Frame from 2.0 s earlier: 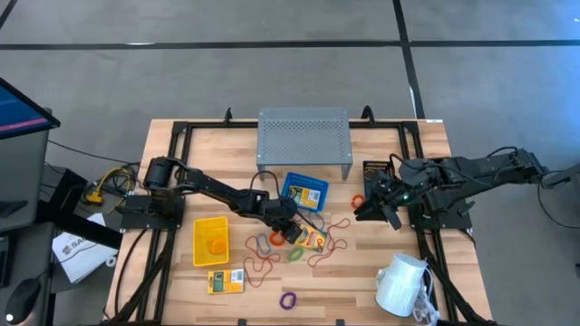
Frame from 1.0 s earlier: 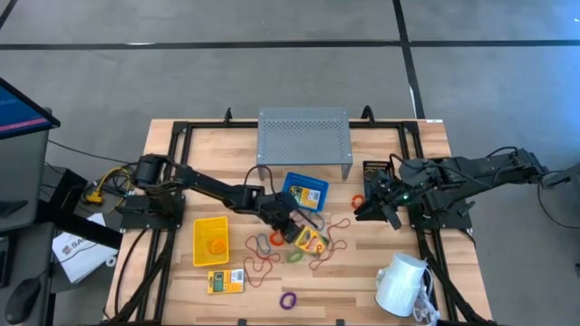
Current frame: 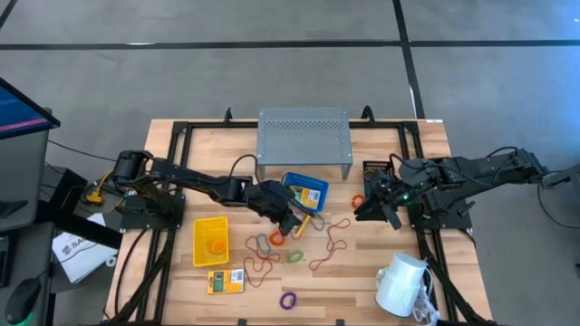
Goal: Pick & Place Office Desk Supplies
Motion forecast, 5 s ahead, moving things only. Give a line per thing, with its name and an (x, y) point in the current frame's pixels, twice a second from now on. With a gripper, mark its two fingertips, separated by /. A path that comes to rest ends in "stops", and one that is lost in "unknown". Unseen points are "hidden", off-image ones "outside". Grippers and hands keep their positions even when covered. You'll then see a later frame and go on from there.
yellow crayon box: (304, 225) (312, 222) (311, 208) (308, 194) (305, 189) (303, 190) (304, 193) stops
robot's left gripper: (300, 224)/(300, 224) (303, 220)/(303, 220) (304, 206)/(304, 206) (304, 188)/(304, 188) (301, 188)/(301, 188) (296, 186)/(296, 186) (299, 196)/(299, 196) (299, 195)/(299, 195) (296, 195)/(296, 195) stops

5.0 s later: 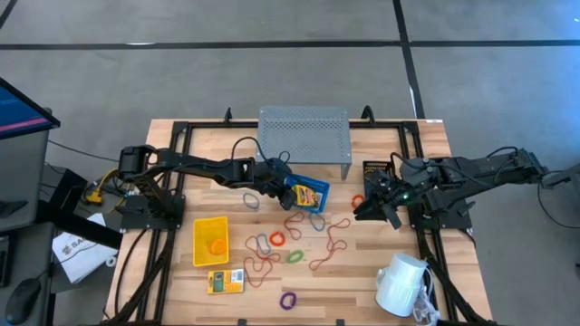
red rubber band: (336, 232) (336, 232) (336, 232) (336, 232) (336, 232) (336, 232) (335, 232) (331, 232) (328, 232) (331, 228) (346, 210)
robot's left gripper: (293, 193)/(296, 196) (291, 192)/(294, 194) (300, 193)/(303, 195) (286, 212)/(285, 216) (261, 221)/(260, 225) stops
robot's right gripper: (355, 219)/(354, 214) (355, 219)/(354, 214) (355, 219)/(354, 214) (351, 214)/(349, 209) (342, 228)/(342, 224) (337, 236)/(338, 232) (336, 231)/(337, 225) (335, 225)/(336, 220) (336, 224)/(336, 224) (334, 224)/(334, 224) (349, 209)/(349, 209)

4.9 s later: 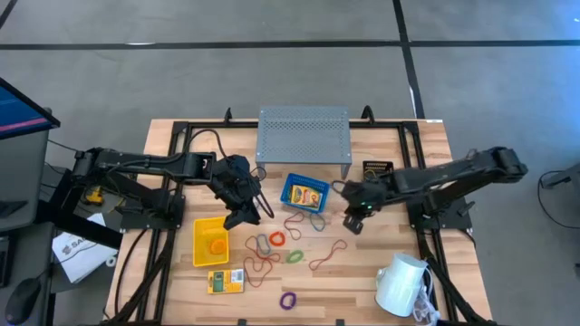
red rubber band: (343, 215) (360, 193) (384, 189) (387, 189) (386, 189) (383, 189) stops
robot's left gripper: (259, 220)/(258, 224) (260, 219)/(259, 223) (280, 201)/(279, 206) (254, 188)/(253, 192) (243, 182)/(242, 186) stops
robot's right gripper: (345, 213)/(345, 213) (367, 193)/(367, 193) (390, 179)/(390, 179) (387, 182)/(387, 182) (386, 174)/(386, 174) (382, 177)/(382, 177) (382, 177)/(382, 177) (378, 181)/(386, 176) (374, 180)/(381, 176) (380, 184)/(384, 182) (382, 186)/(386, 184)

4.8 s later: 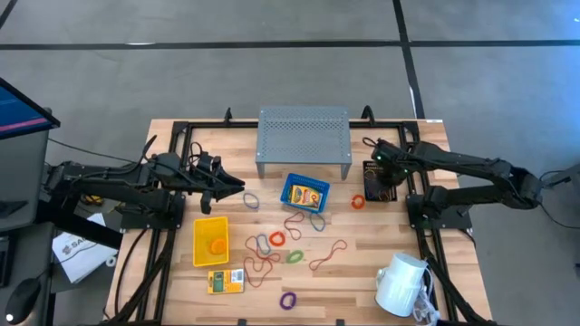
robot's right gripper: (380, 186)/(384, 183) (377, 187)/(380, 185) (376, 183)/(387, 177) (375, 183)/(384, 180) (377, 183)/(385, 181) (373, 177)/(381, 177) (374, 165)/(381, 167) (376, 171)/(381, 174) (382, 171)/(388, 174) (382, 173)/(387, 175) (381, 176)/(385, 177)

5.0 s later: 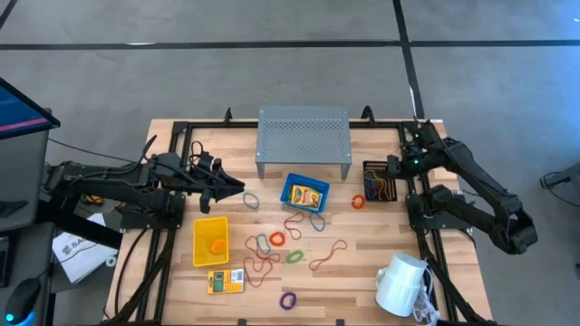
orange hair tie: (358, 201) (358, 201) (358, 201) hidden hidden hidden hidden hidden hidden hidden (314, 213)
robot's right gripper: (381, 176)/(385, 177) (376, 176)/(379, 174) (363, 198)/(364, 195) (352, 213)/(353, 209) (353, 210)/(354, 205) (352, 205)/(355, 196) (353, 206)/(355, 199) (354, 207)/(356, 200) (354, 206)/(354, 206) (345, 215)/(345, 215) (320, 219)/(320, 219)

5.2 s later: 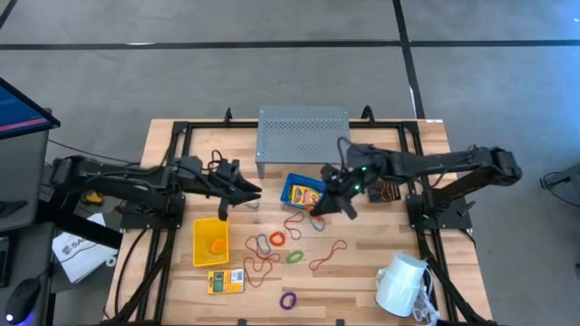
orange hair tie: (314, 213) (306, 216) (303, 210) (303, 208) (303, 207) (304, 206) (302, 206) (301, 208) (297, 210) (281, 209) (259, 207)
robot's left gripper: (262, 191)/(261, 196) (280, 197)/(278, 202) (292, 205)/(288, 211) (296, 200)/(290, 210) (297, 194)/(290, 205) (300, 200)/(294, 210) (310, 209)/(303, 219) (303, 217)/(302, 218) (300, 217)/(299, 218) (283, 215)/(283, 216) (257, 214)/(257, 214)
robot's right gripper: (311, 216)/(311, 216) (304, 216)/(304, 216) (302, 212)/(302, 212) (303, 210)/(303, 210) (303, 209)/(303, 209) (303, 207)/(303, 207) (302, 205)/(302, 205) (303, 207)/(302, 206) (306, 209)/(299, 204) (308, 202)/(298, 197) (305, 210)/(299, 206)

